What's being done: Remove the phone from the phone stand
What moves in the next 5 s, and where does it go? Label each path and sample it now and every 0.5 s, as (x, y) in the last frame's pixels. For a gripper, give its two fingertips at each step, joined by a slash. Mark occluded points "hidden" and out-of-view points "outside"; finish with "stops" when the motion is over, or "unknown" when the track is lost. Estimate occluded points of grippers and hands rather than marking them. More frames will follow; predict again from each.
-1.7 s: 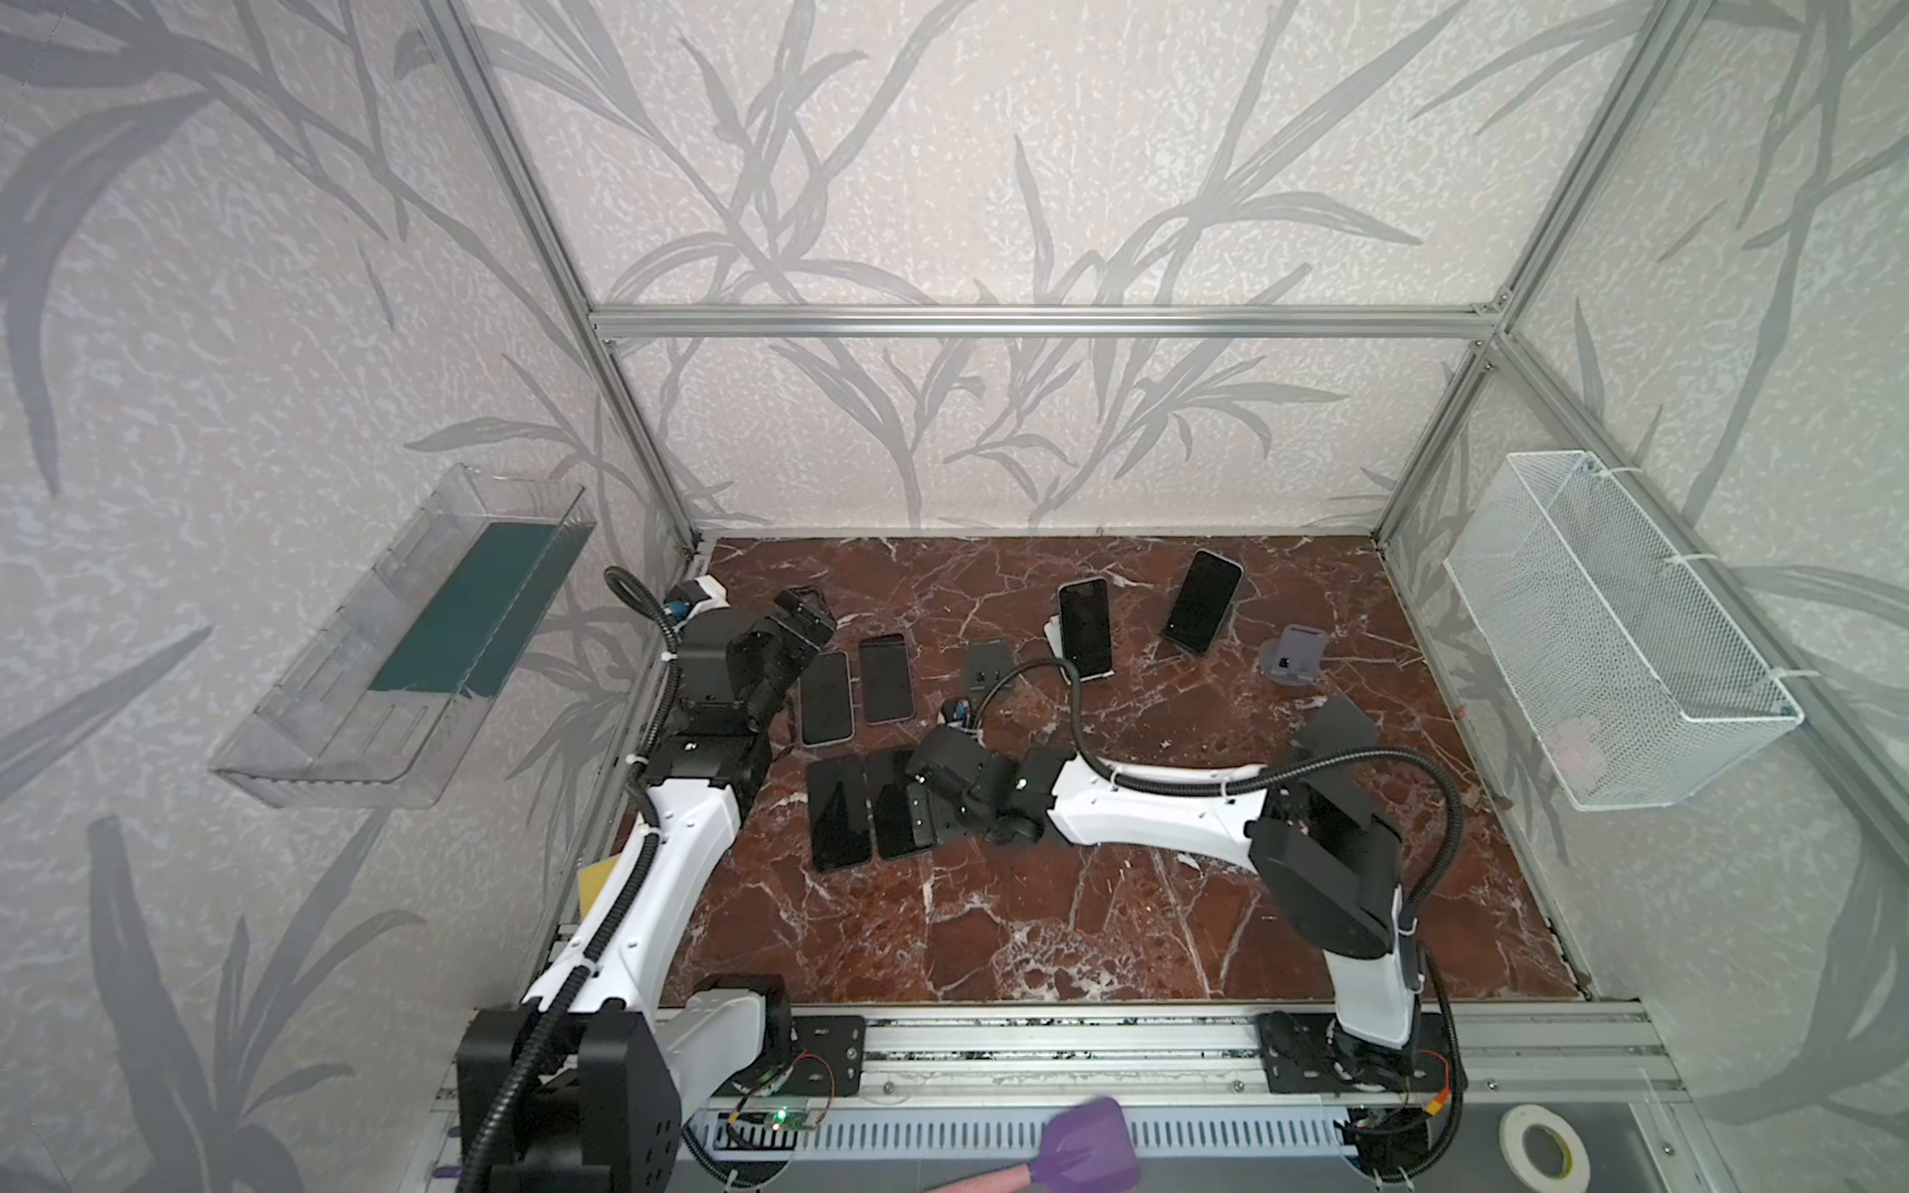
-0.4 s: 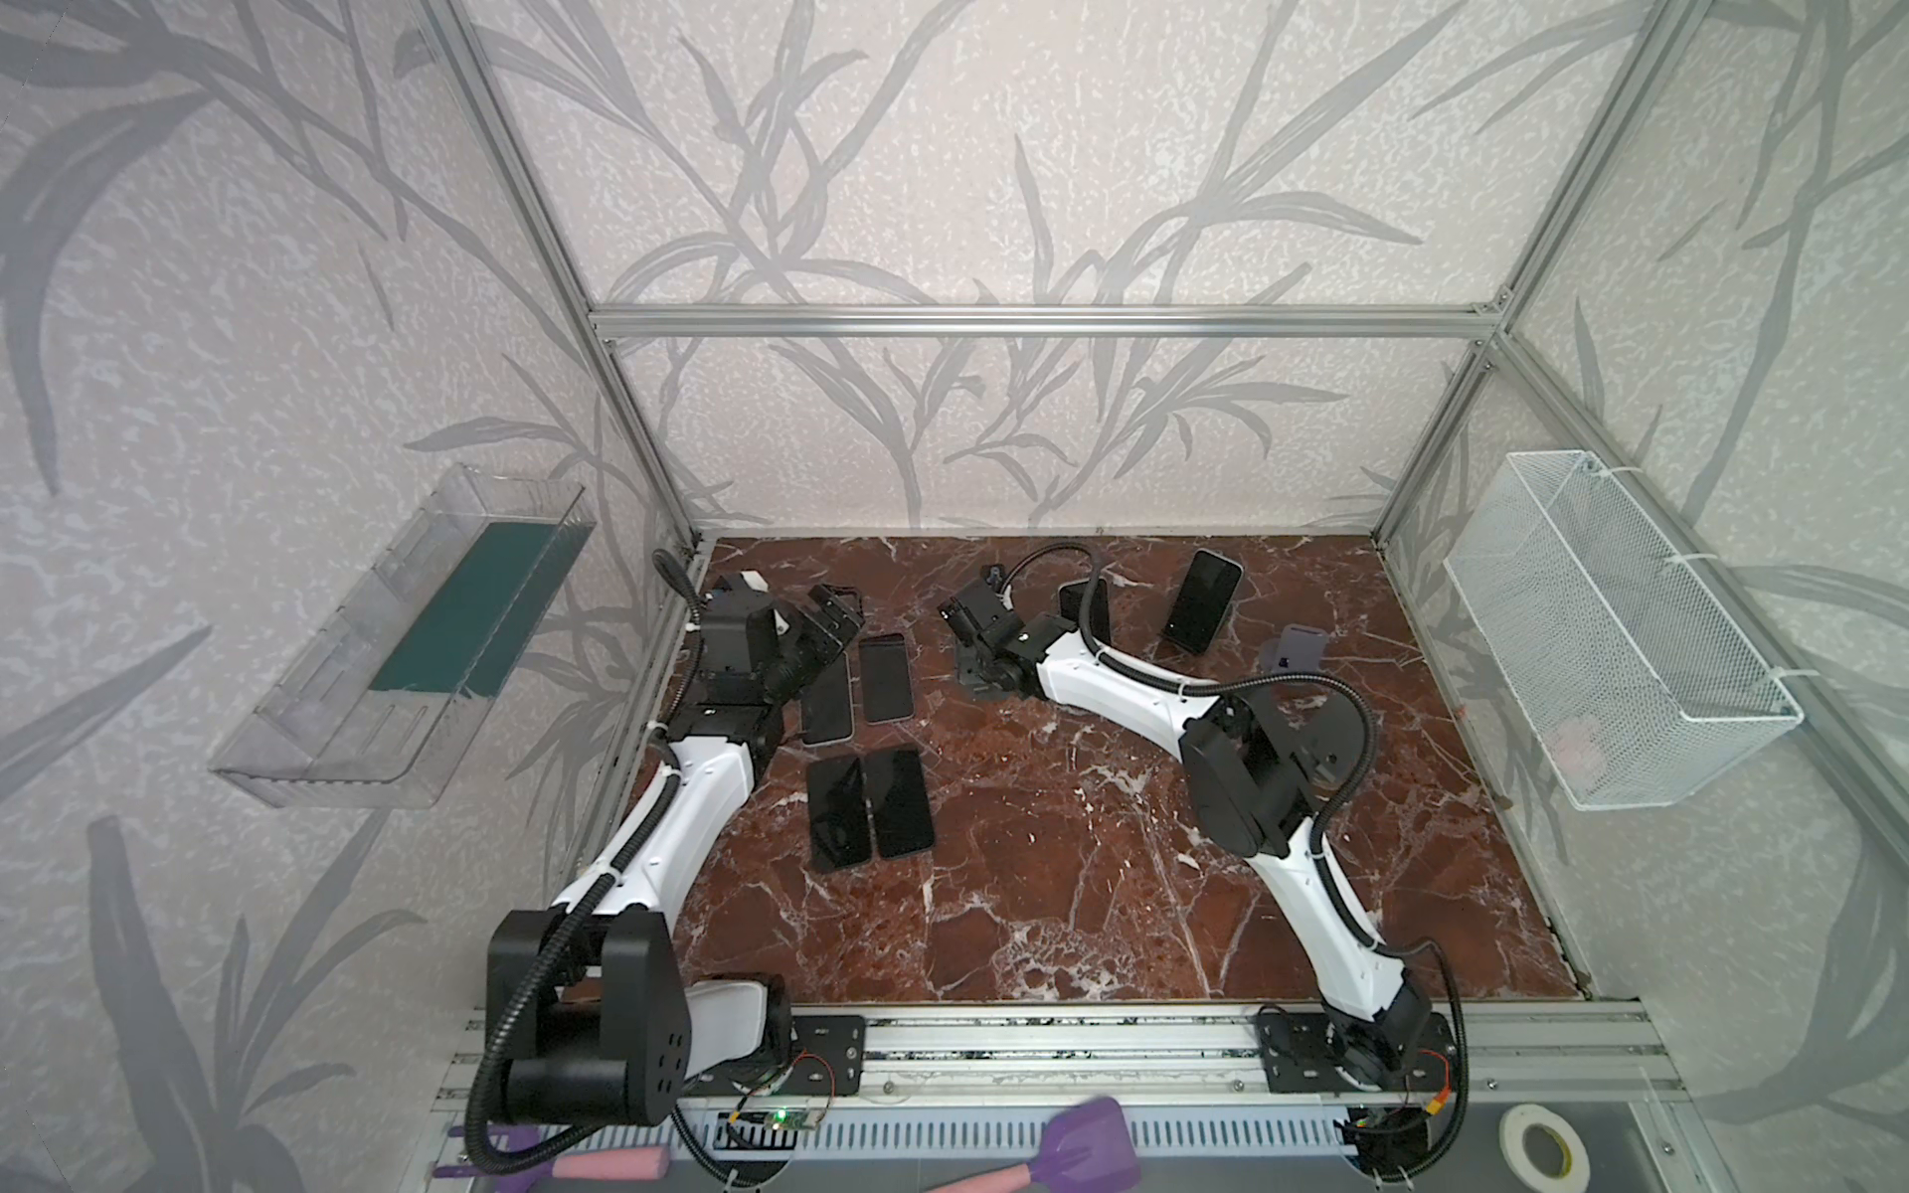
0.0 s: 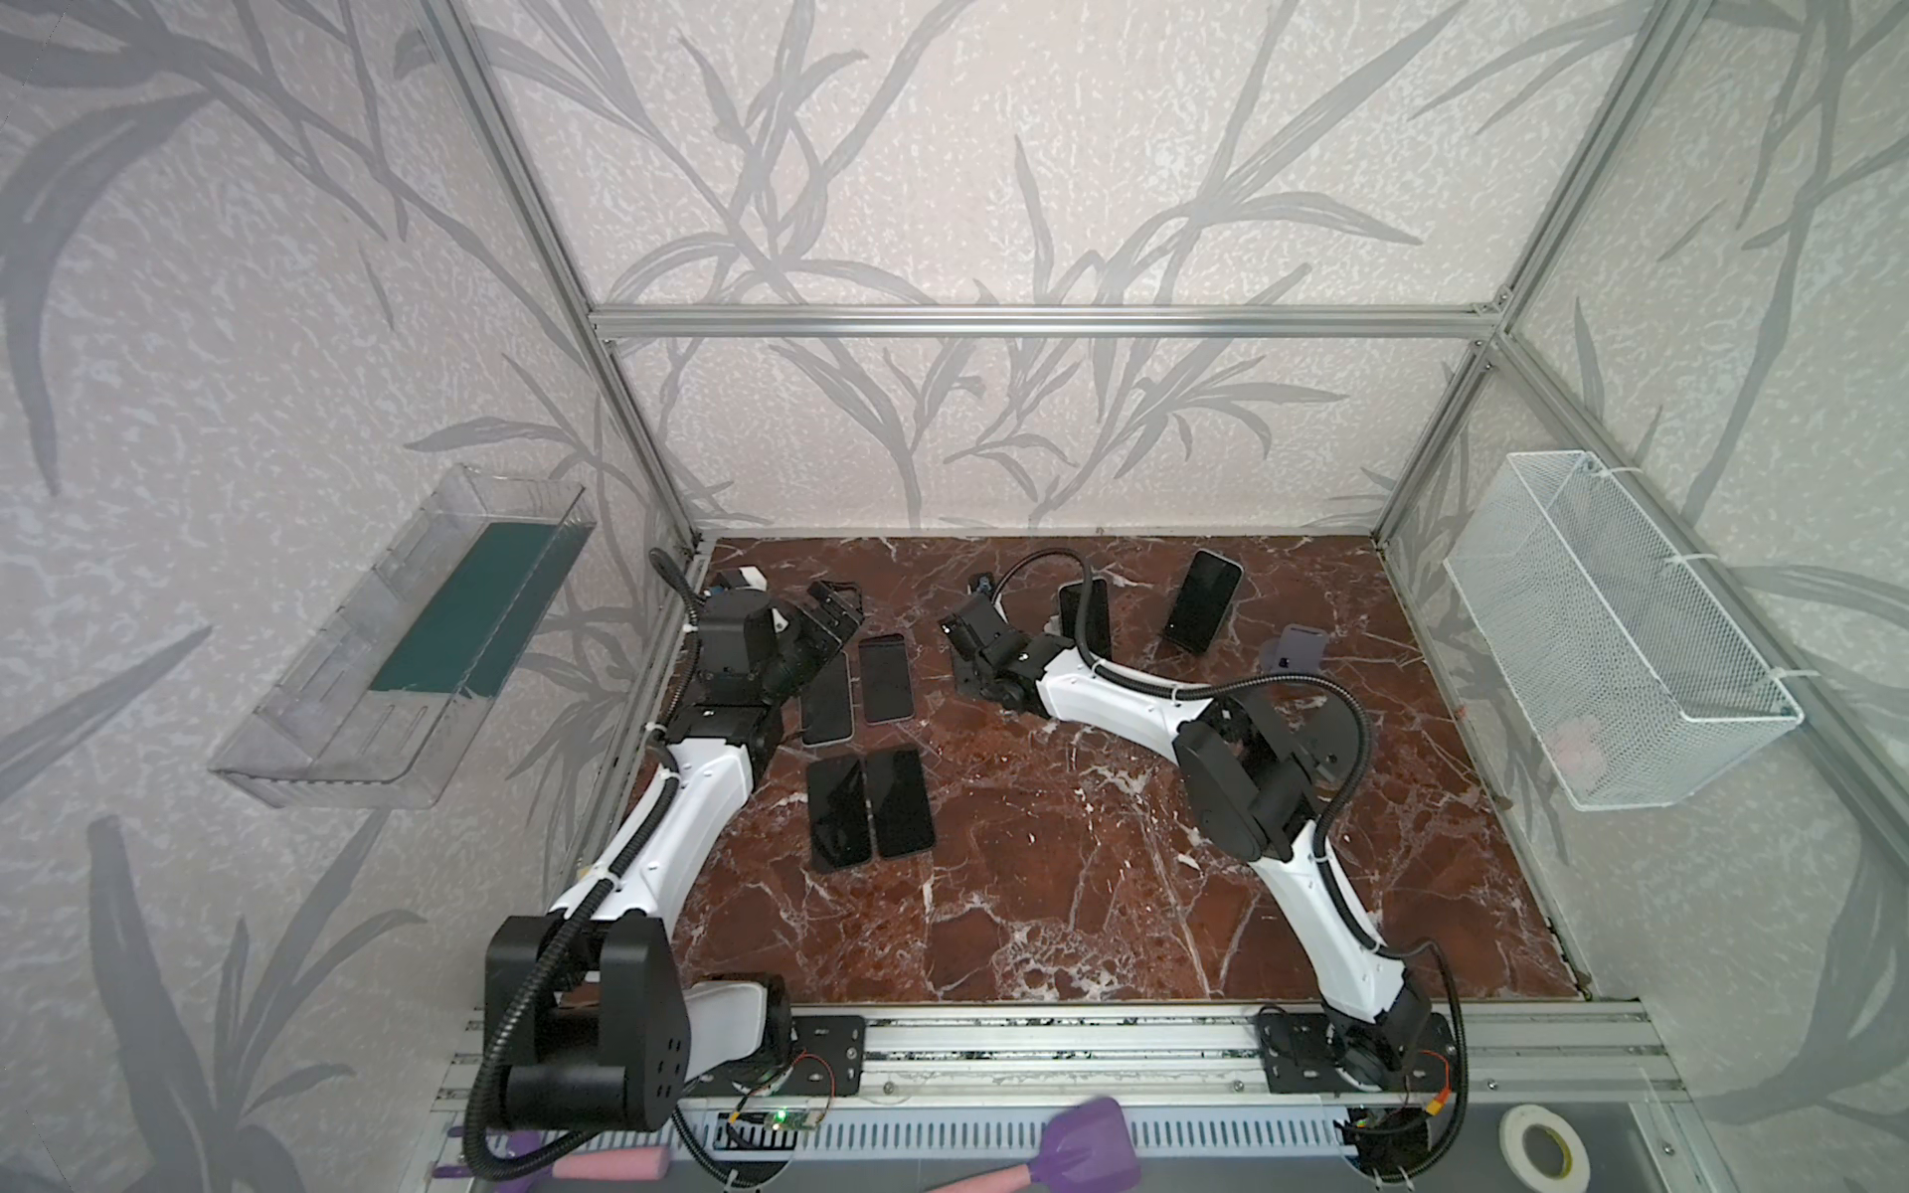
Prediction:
dark gray phone stand: (984, 665) (974, 615) (982, 601) stops
robot's left gripper: (822, 634)/(859, 588) (835, 616)/(866, 576) (838, 611)/(867, 571) (838, 612)/(868, 574) (835, 619)/(867, 579) (884, 619)/(917, 585) (938, 636)/(974, 606) (944, 654)/(978, 621) (920, 651)/(954, 615) (908, 647)/(941, 610) (905, 644)/(937, 605)
robot's right gripper: (965, 652)/(1002, 647) (946, 584)/(982, 579) (969, 581)/(1004, 574) (959, 597)/(1007, 582) (966, 510)/(1034, 488) (1043, 628)/(1117, 599) (1103, 705)/(1171, 678) (1066, 675)/(1130, 650) (1072, 620)/(1140, 599) (1054, 593)/(1119, 577) (1052, 608)/(1110, 592)

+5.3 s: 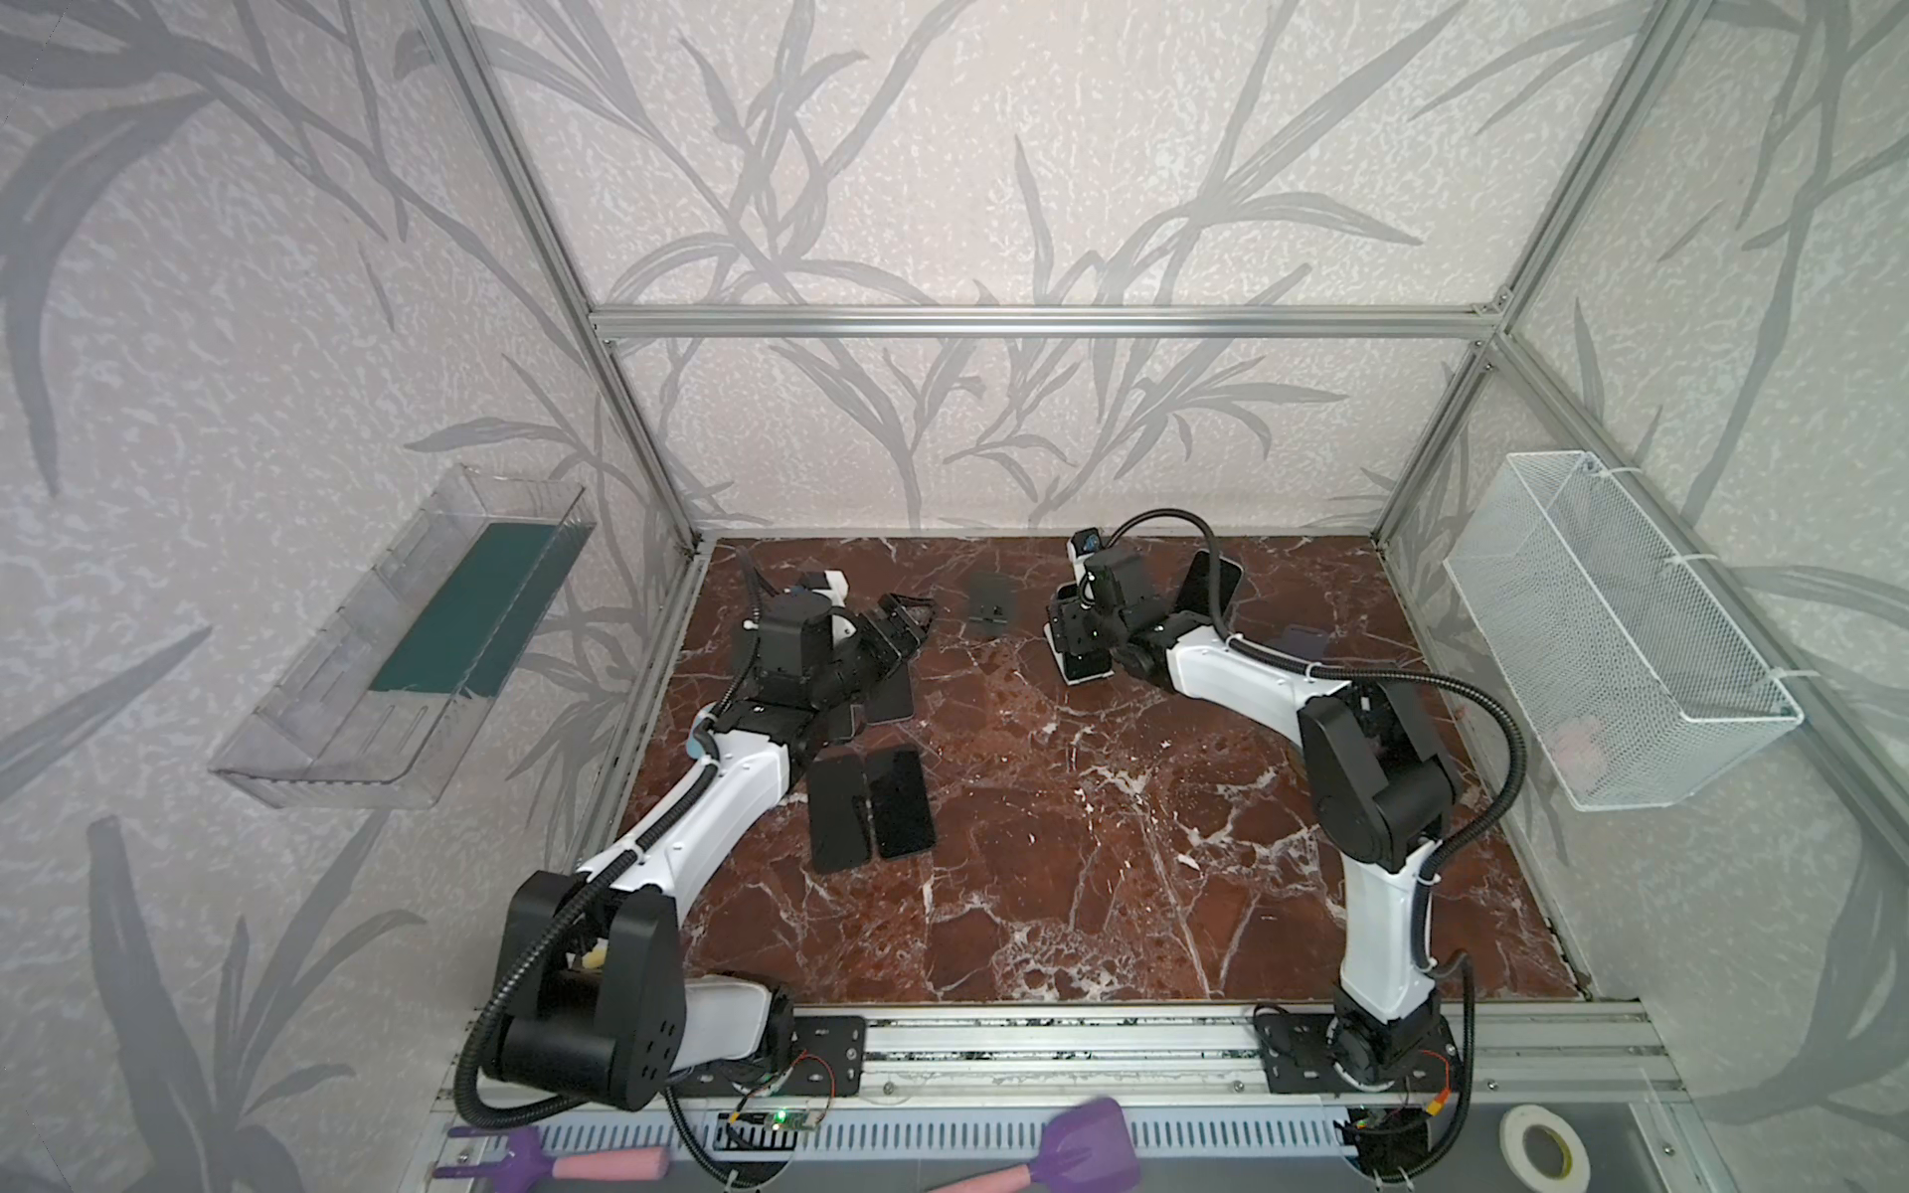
black phone with light edge: (1086, 629) (1086, 627) (1086, 620) (1071, 638) (1056, 678) (1039, 719) (1013, 734) (987, 749) (987, 731) (972, 719) (960, 704)
robot's left gripper: (905, 644)/(936, 605) (906, 643)/(937, 605) (906, 643)/(937, 605) (905, 638)/(935, 601) (903, 633)/(933, 595) (857, 618)/(892, 578) (830, 639)/(868, 595) (816, 639)/(851, 593) (795, 633)/(823, 585) stops
robot's right gripper: (1052, 611)/(1102, 597) (1056, 610)/(1101, 597) (1057, 603)/(1102, 589) (1044, 606)/(1092, 588) (1025, 677)/(1074, 654) (1010, 701)/(1061, 679) (998, 721)/(1048, 702) (956, 724)/(1003, 707) (951, 706)/(996, 692) (933, 693)/(977, 680) (926, 682)/(971, 671)

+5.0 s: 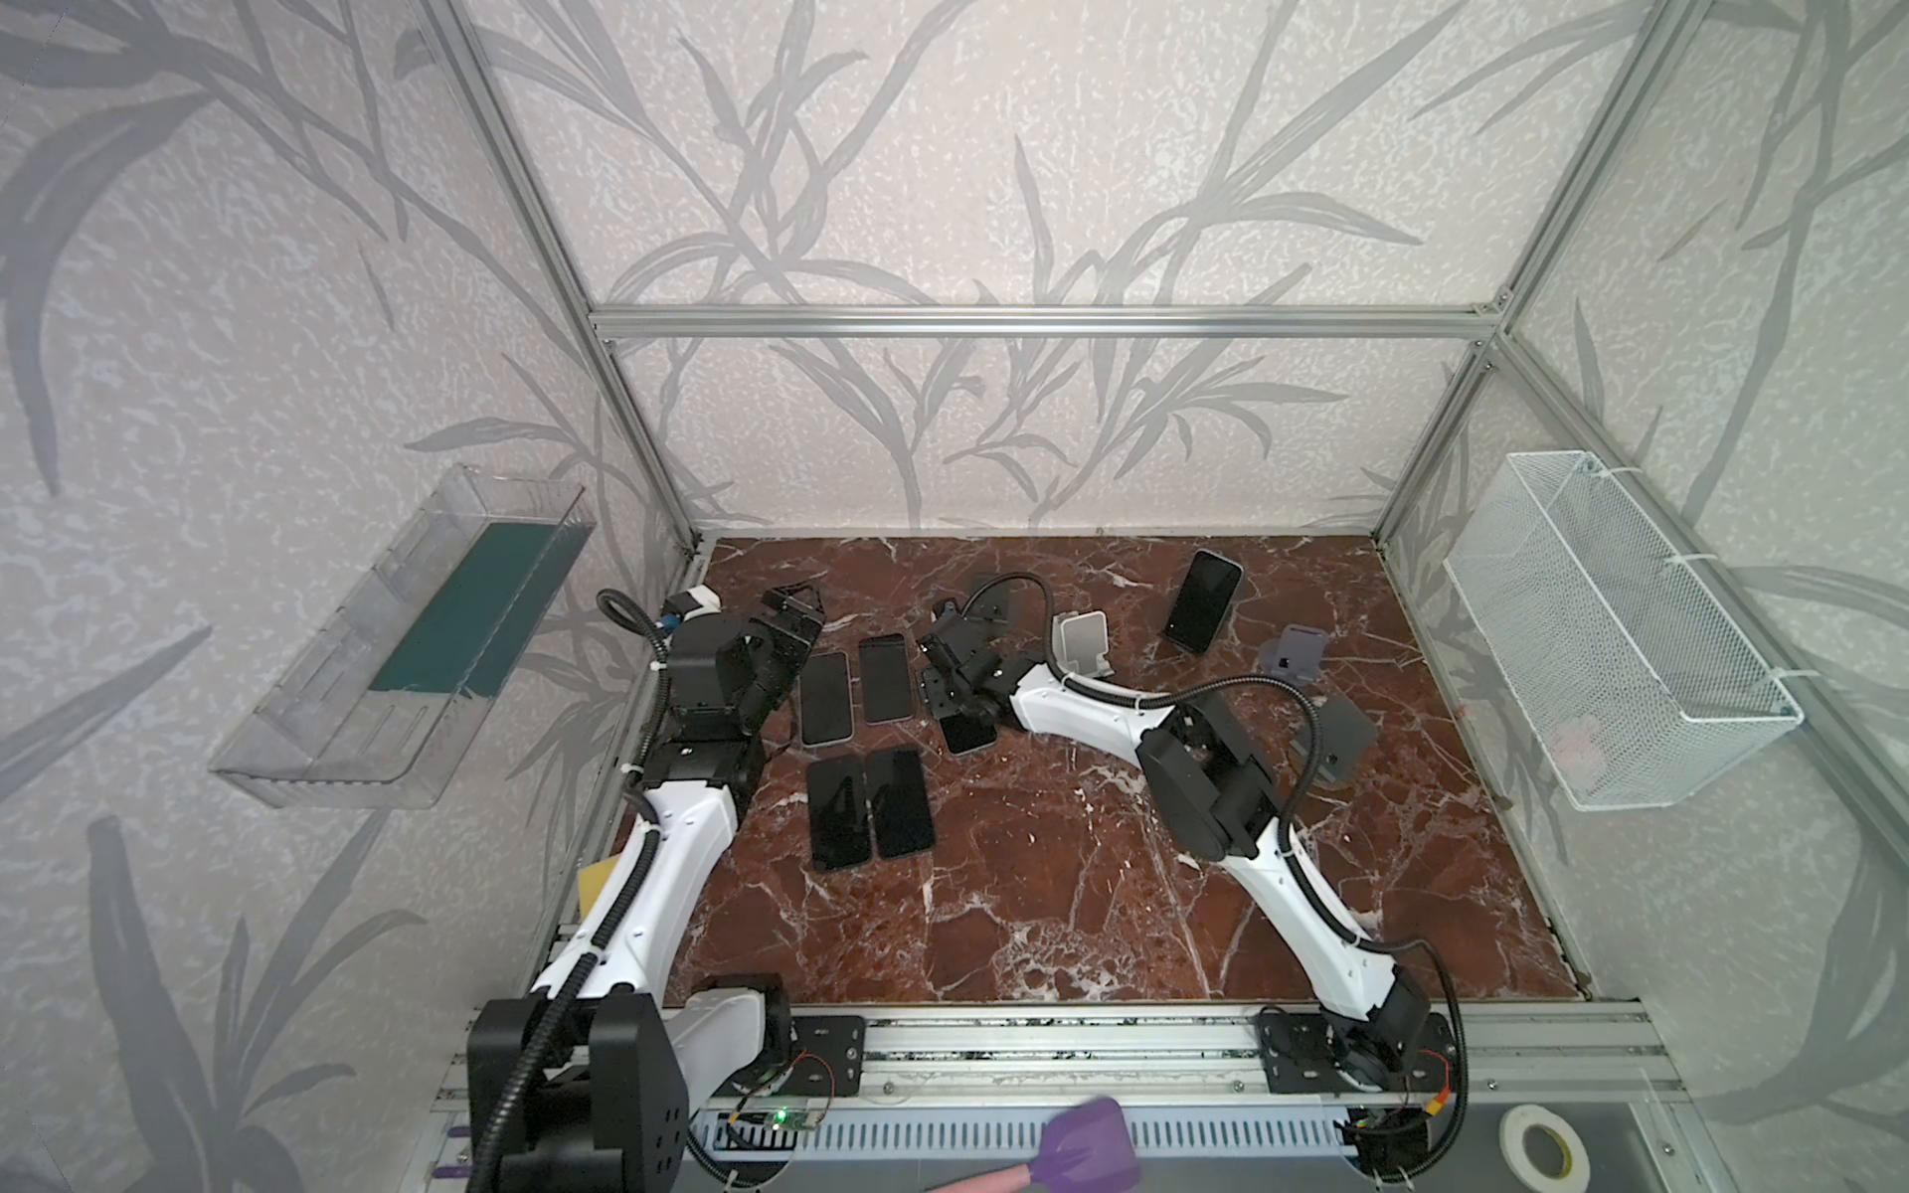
white phone stand: (1077, 647) (1077, 647) (1077, 647) (1077, 647) (1077, 647) (1077, 647) (1077, 647) (1077, 647) (1066, 634) (1052, 618) (1044, 605)
robot's left gripper: (791, 633)/(814, 585) (795, 633)/(817, 584) (802, 631)/(821, 582) (805, 631)/(823, 582) (842, 626)/(861, 581) (943, 637)/(965, 600) stops
robot's right gripper: (926, 682)/(971, 671) (925, 675)/(969, 665) (920, 675)/(965, 665) (922, 679)/(969, 669) (940, 668)/(997, 651) (1019, 657)/(1083, 628) (1044, 630)/(1106, 609) (1062, 640)/(1103, 630) (1047, 613)/(1085, 605) (1029, 598)/(1074, 590) (1082, 561)/(1148, 559)

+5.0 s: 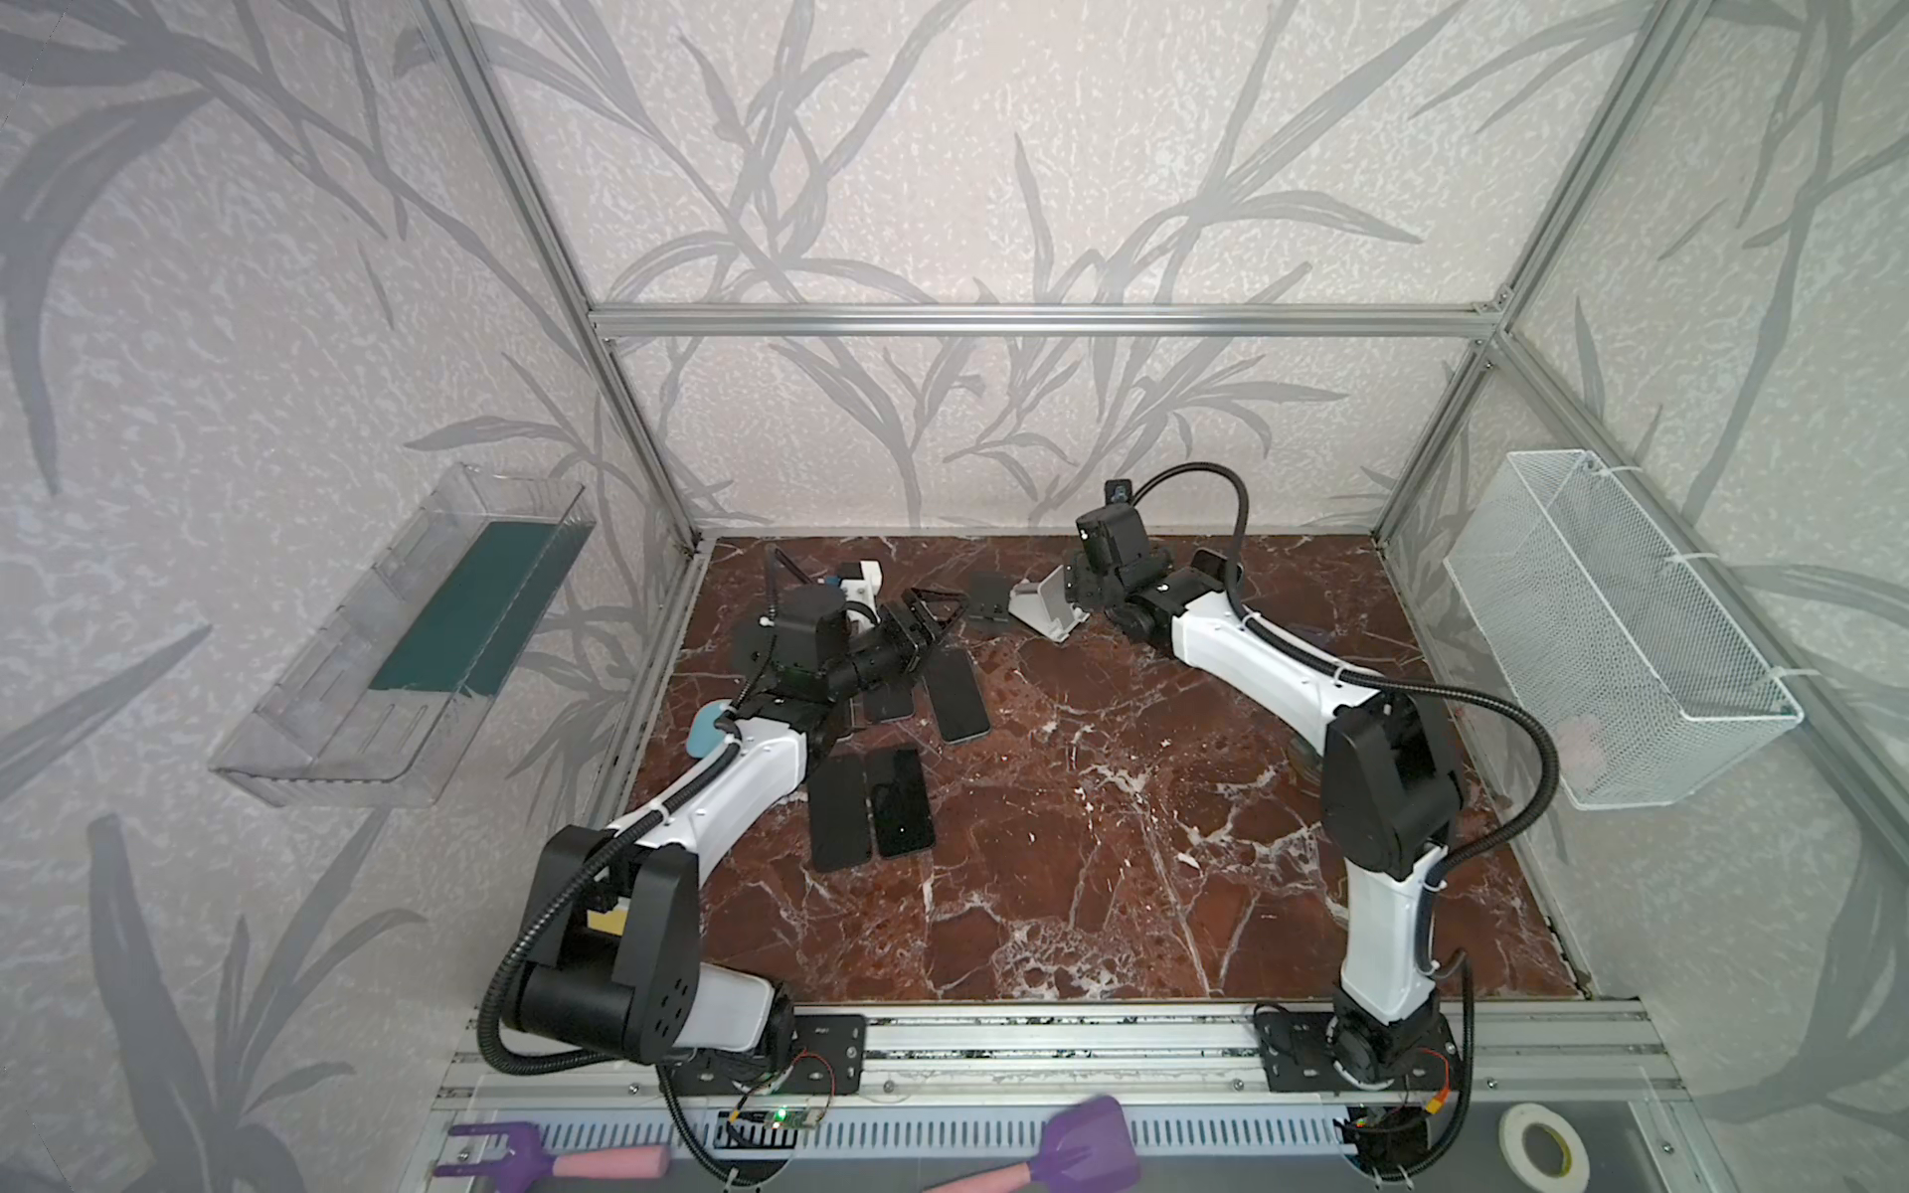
robot's right gripper: (1082, 561)/(1148, 559) (1133, 521)/(1199, 535) (1173, 531)/(1234, 557) (1185, 550)/(1243, 575) (1181, 550)/(1239, 576) (1186, 560)/(1242, 587) (1185, 594)/(1236, 617) (1190, 587)/(1235, 609) (1186, 585)/(1230, 604) (1185, 585)/(1227, 600) (1172, 594)/(1227, 608)

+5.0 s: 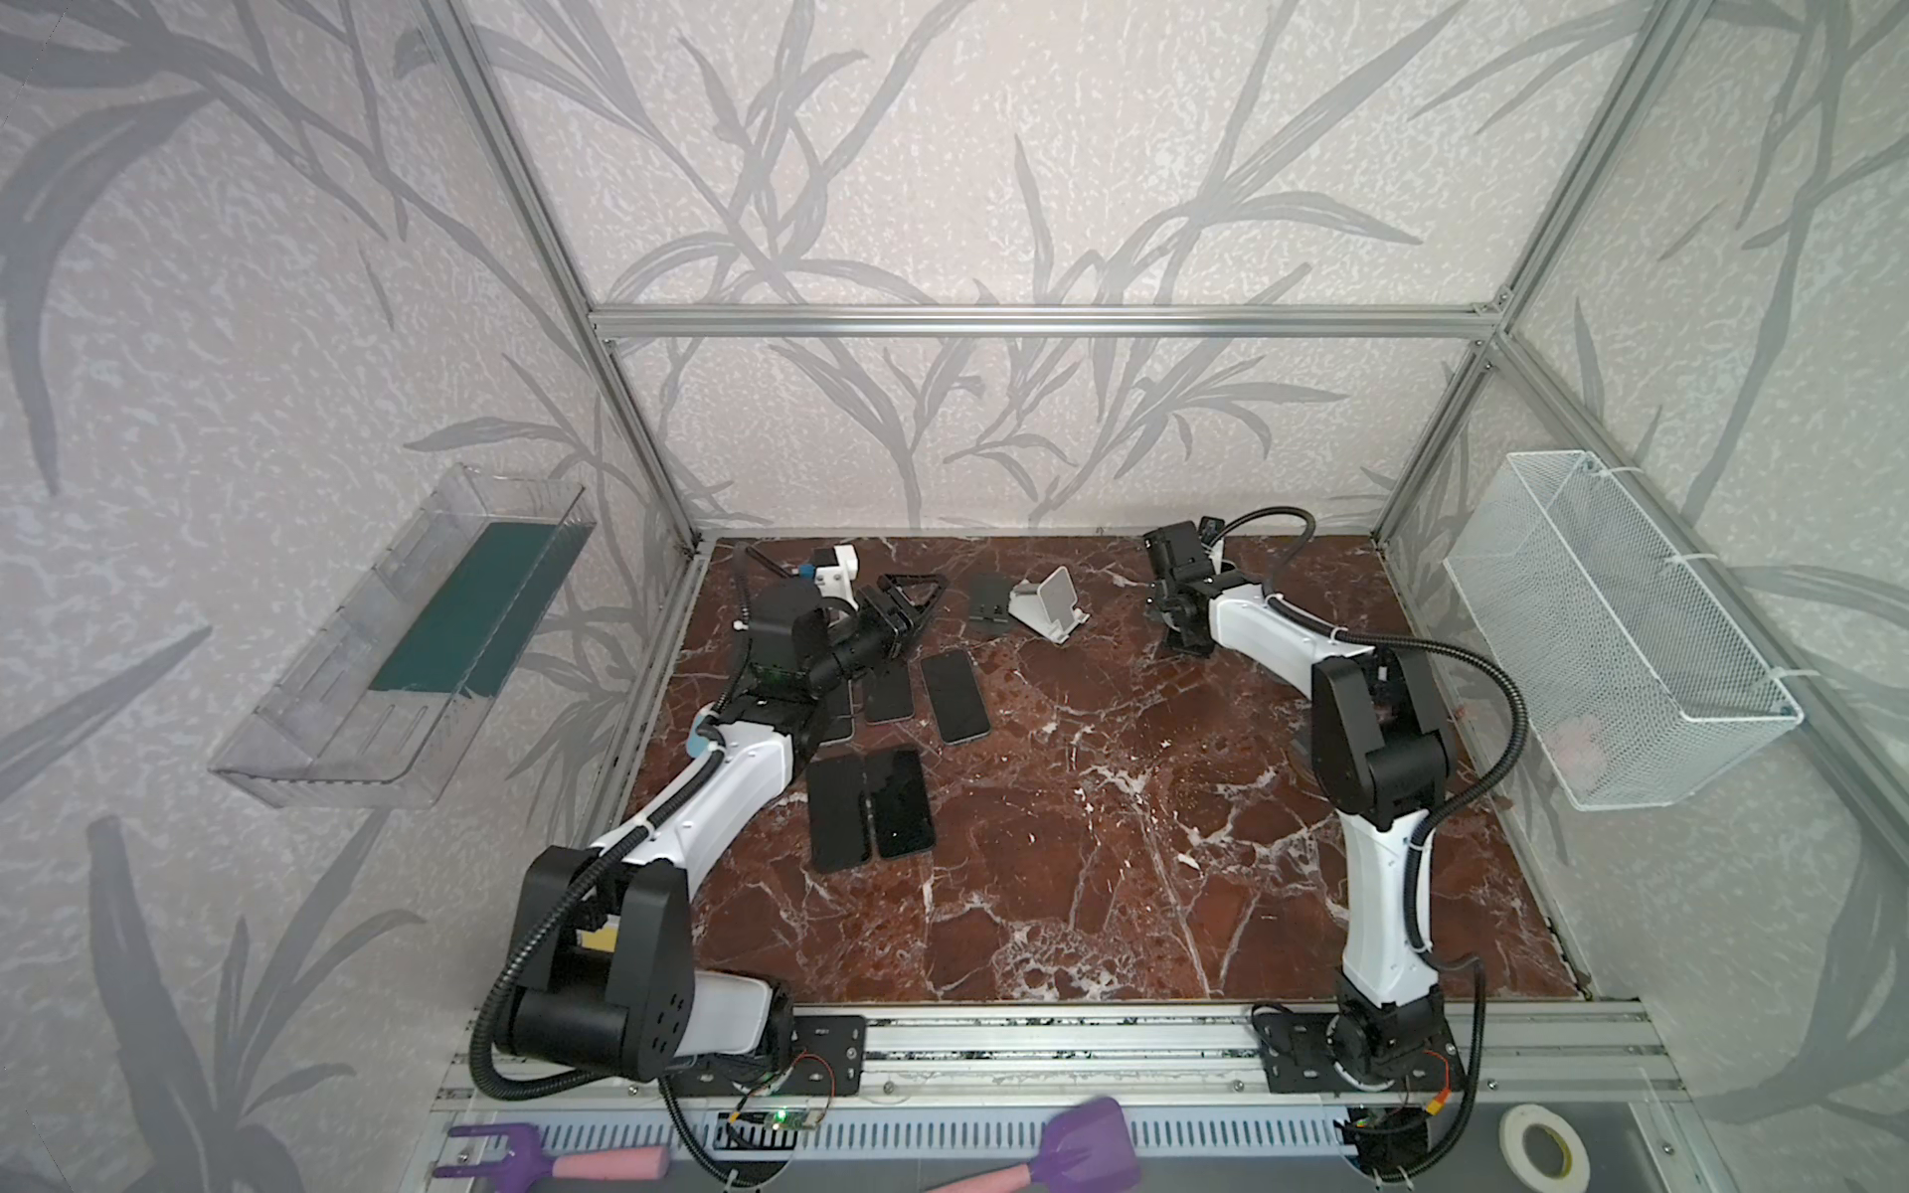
glossy black phone: (1202, 599) (1202, 599) (1202, 596) (1204, 590) (1178, 607) (1104, 671) (1044, 745) (1010, 805) (995, 816) stops
robot's left gripper: (935, 608)/(946, 581) (935, 609)/(947, 582) (935, 610)/(947, 583) (935, 611)/(947, 584) (934, 616)/(946, 588) (823, 636)/(834, 590) (807, 649)/(819, 590) (811, 647)/(823, 590) (820, 645)/(830, 590) (833, 644)/(843, 590) (856, 645)/(869, 593)
robot's right gripper: (1172, 594)/(1227, 608) (1172, 591)/(1229, 603) (1175, 588)/(1221, 597) (1180, 582)/(1228, 589) (1156, 571)/(1207, 572) (1052, 674)/(1102, 652) (1019, 736)/(1069, 715) (977, 804)/(1025, 788) (958, 799)/(1006, 788) (959, 810)/(1007, 797) (944, 812)/(991, 798)

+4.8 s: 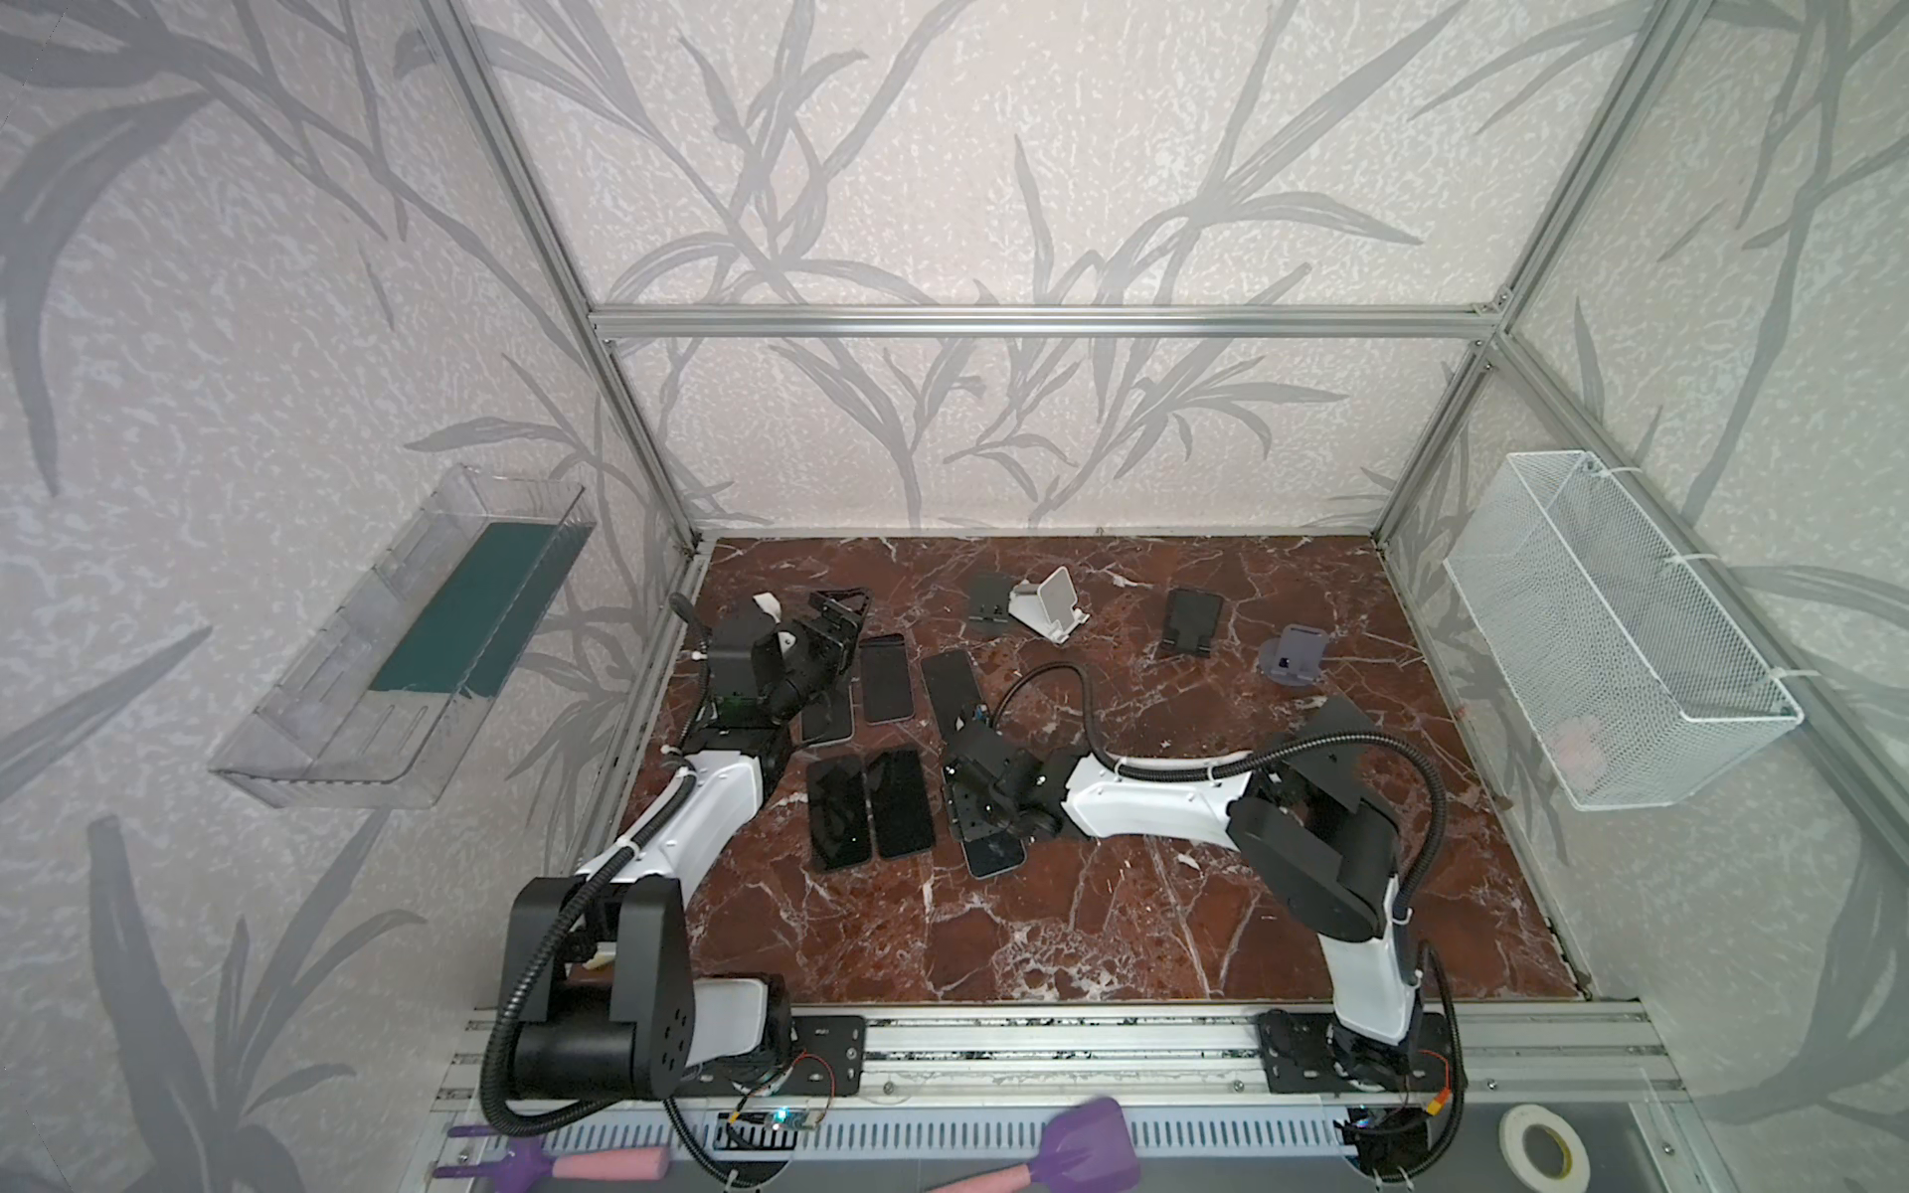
robot's left gripper: (856, 645)/(869, 593) (858, 646)/(870, 594) (858, 646)/(871, 595) (859, 642)/(871, 592) (859, 642)/(871, 593) (859, 640)/(871, 591) (860, 639)/(871, 591) (860, 639)/(872, 591) (860, 635)/(871, 587) (856, 622)/(871, 576) (795, 575)/(866, 558)
robot's right gripper: (947, 812)/(995, 798) (944, 812)/(991, 799) (943, 812)/(992, 799) (948, 817)/(996, 803) (965, 832)/(1013, 812) (965, 836)/(1012, 812) (962, 829)/(1011, 806) (962, 825)/(1009, 805) (939, 798)/(988, 787) (979, 787)/(1042, 768) (1116, 724)/(1192, 697)

